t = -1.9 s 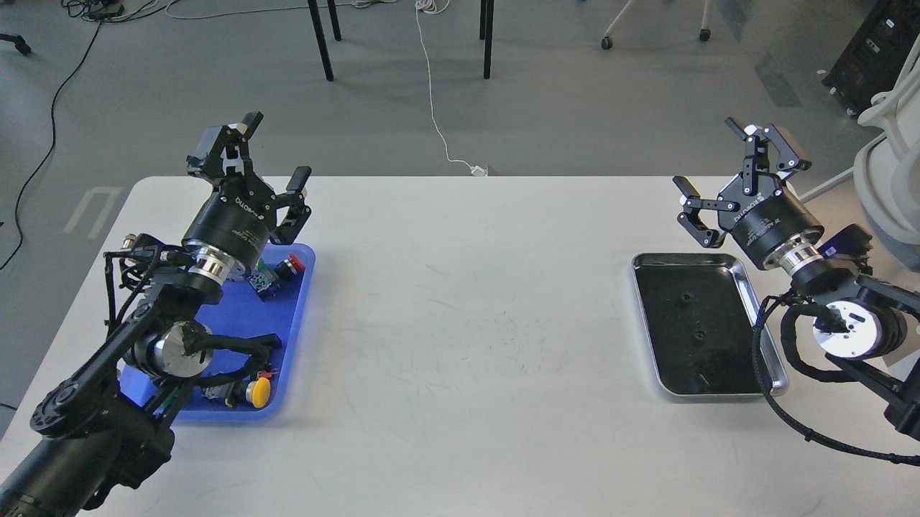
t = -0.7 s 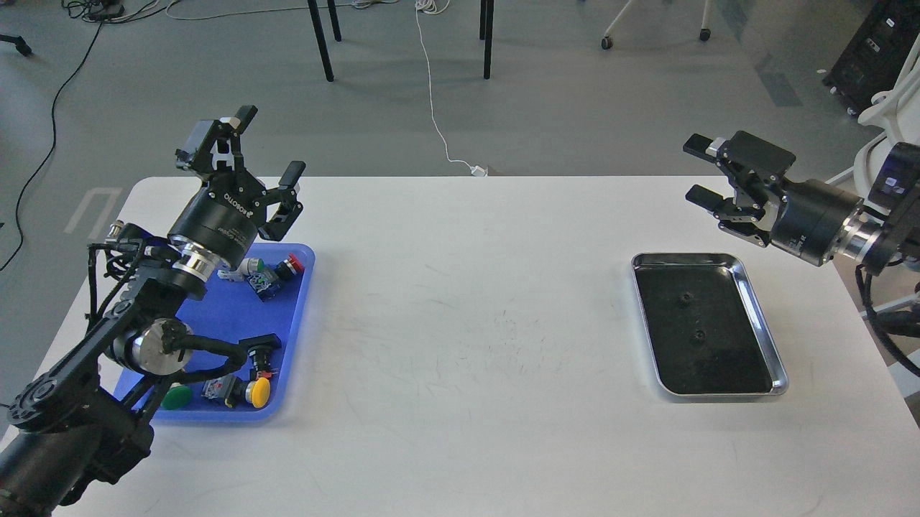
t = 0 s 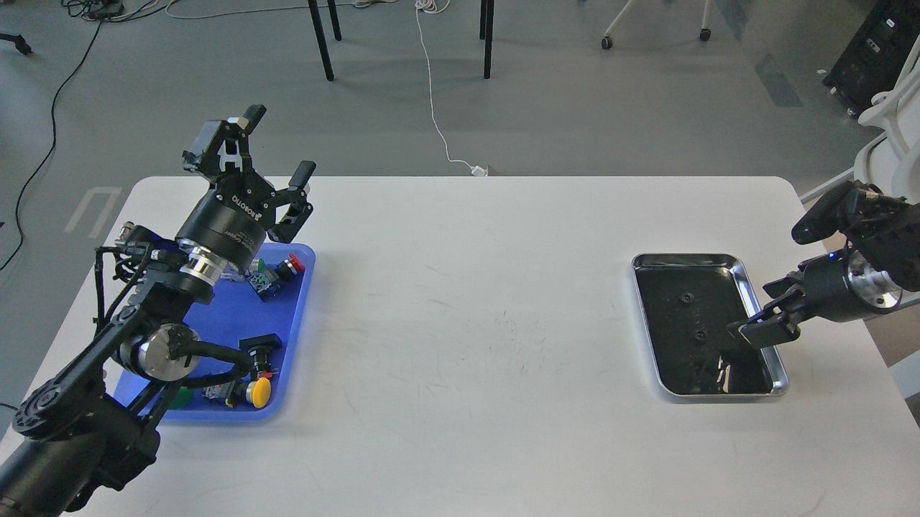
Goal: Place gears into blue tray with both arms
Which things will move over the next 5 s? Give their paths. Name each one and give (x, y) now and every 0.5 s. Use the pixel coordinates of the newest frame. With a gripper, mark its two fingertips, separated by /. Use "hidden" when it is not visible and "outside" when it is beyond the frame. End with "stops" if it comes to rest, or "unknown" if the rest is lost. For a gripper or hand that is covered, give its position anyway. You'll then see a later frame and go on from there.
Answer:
small black gear: (699, 335) (699, 335) (699, 335) hidden hidden hidden hidden (480, 345) stops
robot's left gripper: (263, 106)/(312, 157) (267, 110)/(317, 161) (267, 110)/(317, 161) (265, 110)/(315, 160) (264, 109)/(314, 160) (254, 105)/(304, 157) (242, 99)/(293, 152) (237, 106)/(288, 157) (235, 108)/(286, 160) (295, 129)/(319, 178) (495, 330)/(464, 294)
robot's right gripper: (737, 336)/(770, 300) (710, 351)/(735, 322) (695, 350)/(715, 327) (695, 349)/(704, 338) (699, 339)/(705, 332) (588, 273)/(594, 266) (475, 340)/(480, 331) (477, 347)/(491, 327) (476, 306)/(508, 275) (613, 154)/(618, 196) (737, 168)/(694, 218)

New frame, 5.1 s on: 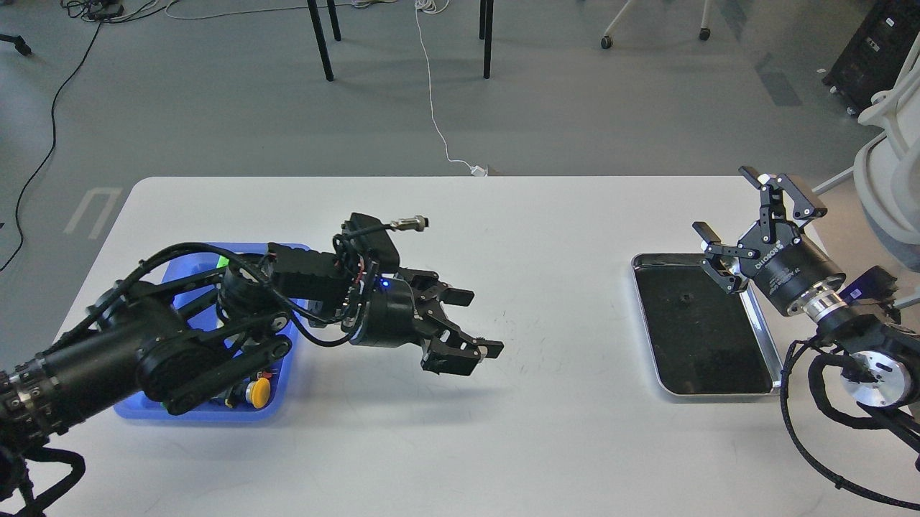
small black gear: (480, 345) (480, 345) (480, 345) (483, 339) hidden hidden (193, 326) (193, 326) hidden hidden hidden
robot's left gripper: (499, 349)/(472, 304) (503, 358)/(486, 319) (489, 350)/(480, 332) (489, 344)/(486, 338) (334, 264)/(329, 257) (219, 322)/(212, 316) (208, 342)/(173, 309) (315, 185)/(277, 168) (358, 100)/(371, 148) (340, 116)/(361, 166) (333, 111)/(356, 162)
robot's right gripper: (741, 175)/(697, 225) (746, 182)/(702, 232) (745, 186)/(702, 235) (745, 186)/(702, 235) (741, 187)/(699, 237) (738, 192)/(697, 242) (738, 191)/(696, 241) (741, 176)/(704, 228) (698, 230)/(734, 241) (693, 273)/(736, 249) (688, 308)/(719, 286)

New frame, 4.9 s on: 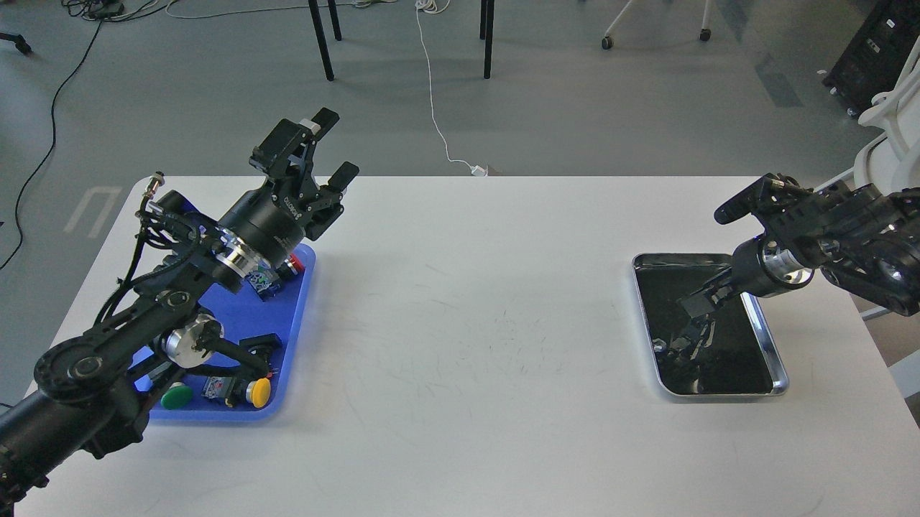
robot's left gripper: (335, 113)/(357, 163) (332, 110)/(355, 160) (331, 113)/(355, 163) (327, 110)/(351, 160) (327, 111)/(351, 161) (318, 103)/(343, 154) (310, 104)/(335, 154) (302, 109)/(327, 159) (296, 106)/(323, 156) (417, 229)/(394, 236) (474, 350)/(456, 300)
robot's right gripper: (687, 308)/(719, 285) (678, 310)/(706, 290) (681, 310)/(702, 296) (682, 309)/(692, 302) (671, 297)/(679, 291) (599, 264)/(607, 258) (481, 340)/(487, 331) (477, 357)/(497, 330) (461, 227)/(500, 224) (662, 153)/(637, 205) (711, 204)/(672, 252)

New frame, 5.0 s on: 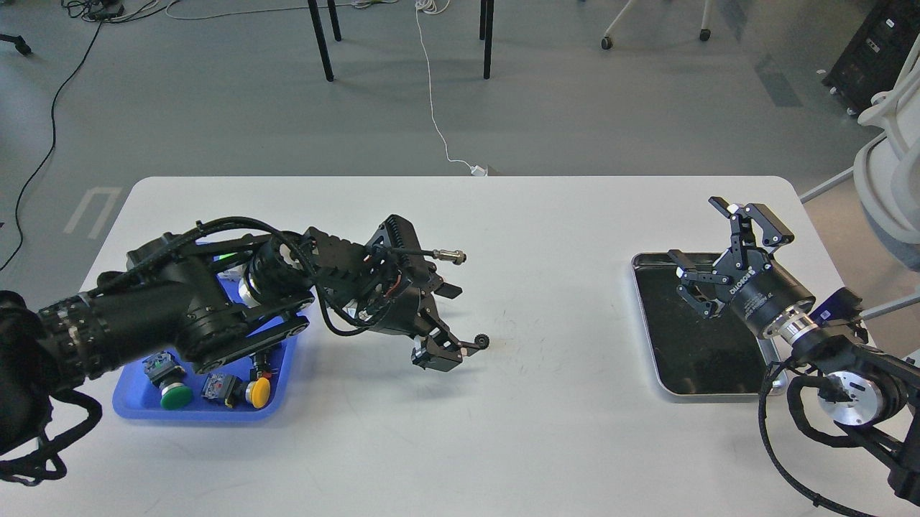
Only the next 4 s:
small black gear: (483, 342) (483, 342) (483, 342) (446, 305) hidden hidden (226, 304) stops
robot's left gripper: (474, 351)/(457, 301) (483, 373)/(472, 335) (491, 356)/(487, 344) (469, 328)/(467, 320) (277, 270)/(270, 263) (227, 288)/(219, 282) (246, 309)/(210, 285) (305, 170)/(272, 179) unknown
robot's right gripper: (711, 204)/(672, 252) (711, 210)/(672, 258) (711, 215)/(673, 263) (708, 217)/(670, 265) (700, 218)/(663, 266) (697, 217)/(661, 266) (700, 217)/(663, 265) (708, 190)/(669, 240) unknown

